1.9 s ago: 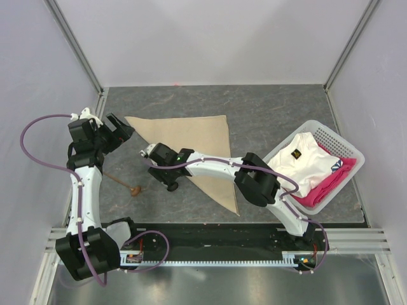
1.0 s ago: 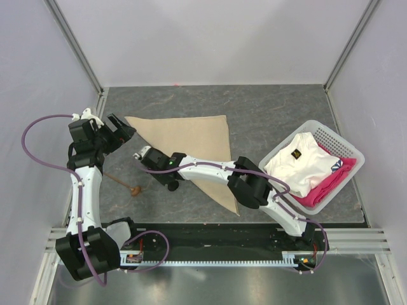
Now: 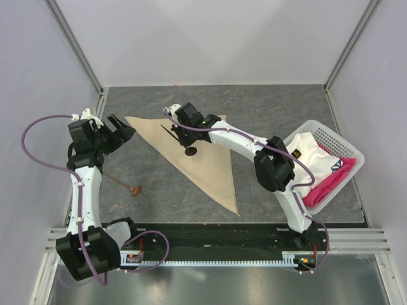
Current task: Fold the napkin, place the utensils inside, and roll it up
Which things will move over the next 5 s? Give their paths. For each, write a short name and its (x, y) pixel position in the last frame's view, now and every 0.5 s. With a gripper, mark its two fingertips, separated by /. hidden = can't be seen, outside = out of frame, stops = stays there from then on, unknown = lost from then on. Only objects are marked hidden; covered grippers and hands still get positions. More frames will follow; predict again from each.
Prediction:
black spoon: (180, 141) (182, 147) (185, 153) stops
copper spoon: (123, 184) (123, 184) (123, 184) (123, 184) (123, 184) (123, 184) (122, 185) (139, 176) (166, 158) (176, 153) (178, 154)
robot's left gripper: (119, 141)/(134, 130) (120, 142)/(134, 130) (120, 142)/(135, 131) (120, 143)/(134, 132) (110, 170)/(122, 158) (117, 189)/(124, 180) (120, 185)/(122, 184) (135, 177)/(135, 177) (168, 153)/(168, 153) (178, 149)/(178, 149) (178, 151)/(178, 151)
robot's right gripper: (181, 143)/(181, 143) (184, 151)/(184, 151) (187, 155)/(187, 155) (185, 158)/(190, 153) (193, 142)/(201, 135) (202, 135)/(210, 129) (202, 134)/(211, 129) (203, 134)/(211, 129) (209, 132)/(218, 127) (214, 131)/(223, 126) (214, 131)/(224, 126)

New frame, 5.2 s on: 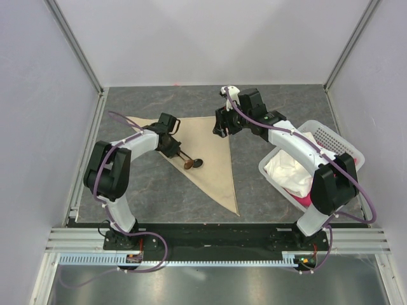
robot's left gripper: (178, 154)/(178, 154) (179, 155)/(179, 155) (180, 155)/(180, 155) (179, 157)/(185, 150) (172, 146)/(185, 133) (157, 145)/(174, 139) (156, 147)/(174, 145) (156, 147)/(174, 146) (156, 146)/(173, 145) stops
robot's right gripper: (214, 131)/(224, 125) (214, 131)/(224, 126) (213, 131)/(223, 126) (213, 132)/(223, 126) (215, 140)/(226, 135) (233, 191)/(244, 188) (234, 205)/(245, 204) (237, 210)/(245, 209) (239, 210)/(243, 210) (239, 210)/(239, 210) (233, 195)/(233, 195)

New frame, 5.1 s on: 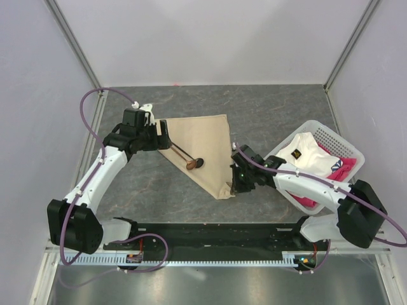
beige cloth napkin: (195, 147) (192, 144) (189, 141) stops
robot's left gripper: (153, 145)/(171, 144) (153, 145)/(171, 144) (152, 145)/(171, 144) (152, 145)/(170, 143) (152, 145)/(170, 143) (149, 144)/(168, 143) (151, 144)/(169, 143) (134, 143)/(151, 136) (131, 143)/(140, 135) (124, 129)/(129, 122) (126, 124)/(130, 117)
robot's right gripper: (232, 192)/(232, 192) (204, 170)/(204, 170) (181, 159)/(181, 159) (175, 156)/(175, 156) (168, 149)/(168, 149) (167, 145)/(167, 145) (166, 148)/(167, 148) (165, 142)/(176, 139) (191, 132)/(202, 130) (204, 123)/(216, 121) (203, 128)/(215, 125)

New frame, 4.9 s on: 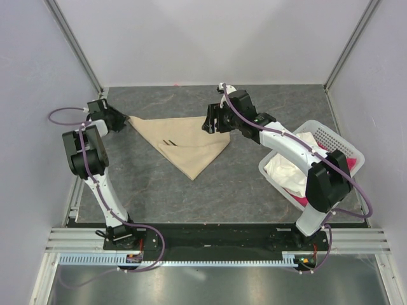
beige cloth napkin: (188, 139) (188, 139) (188, 139) (189, 141) (191, 143) (195, 145) (198, 145) stops
robot's left gripper: (126, 124)/(129, 118) (130, 121)/(130, 120) (130, 121)/(130, 121) (131, 134)/(131, 134) (132, 140)/(132, 140) (153, 136)/(153, 136) (182, 145)/(182, 145) (187, 153)/(187, 153) (190, 161)/(190, 161) (197, 167)/(197, 167) (197, 171)/(197, 171)
robot's right gripper: (203, 127)/(215, 125) (203, 127)/(215, 125) (203, 127)/(215, 125) (205, 136)/(217, 133) (213, 146)/(225, 143) (221, 145)/(234, 141) (227, 146)/(241, 143) (229, 145)/(242, 143) (228, 146)/(241, 144) (230, 150)/(244, 147) (230, 151)/(244, 148)

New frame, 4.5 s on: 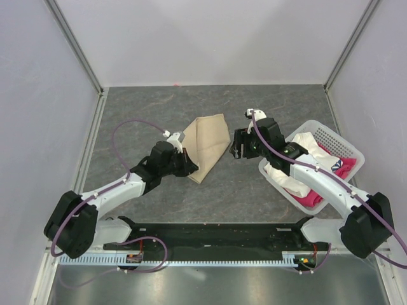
robot's left gripper: (198, 168)/(198, 168) (197, 170)/(197, 170) (200, 165)/(200, 165) (199, 173)/(199, 173) (198, 174)/(206, 174) (184, 155)/(195, 153) (157, 152)/(167, 145) (158, 155)/(166, 149) (162, 157)/(165, 154) (165, 155)/(165, 155) (166, 154)/(166, 154)
robot's right gripper: (230, 150)/(244, 147) (230, 151)/(244, 148) (230, 152)/(243, 149) (229, 153)/(242, 150) (228, 155)/(241, 153) (222, 160)/(234, 159) (221, 155)/(226, 155) (218, 142)/(226, 142) (223, 145)/(233, 144) (196, 152)/(205, 143) (182, 166)/(188, 154)

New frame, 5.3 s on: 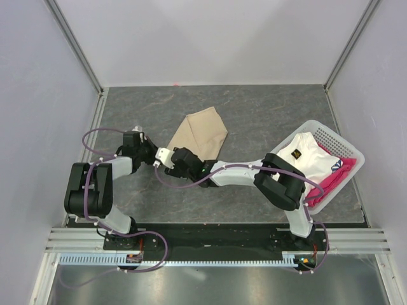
beige cloth napkin: (197, 142) (197, 142) (197, 142) (196, 147) (195, 150) (196, 150) (196, 150) (196, 150) (196, 148) stops
robot's left gripper: (166, 154)/(166, 154) (166, 153)/(166, 153) (165, 153)/(166, 152) (155, 159)/(163, 152) (154, 166)/(162, 160) (163, 175)/(171, 169) (172, 175)/(180, 169) (175, 162)/(182, 156) (164, 155)/(172, 150) (162, 159)/(170, 154) (168, 158)/(168, 158)
robot's right gripper: (179, 167)/(184, 156) (182, 166)/(184, 160) (183, 163)/(183, 163) (183, 167)/(183, 167) (185, 170)/(185, 170) (187, 171)/(187, 171) (187, 171)/(187, 171) (187, 171)/(187, 171) (189, 169)/(189, 169) stops

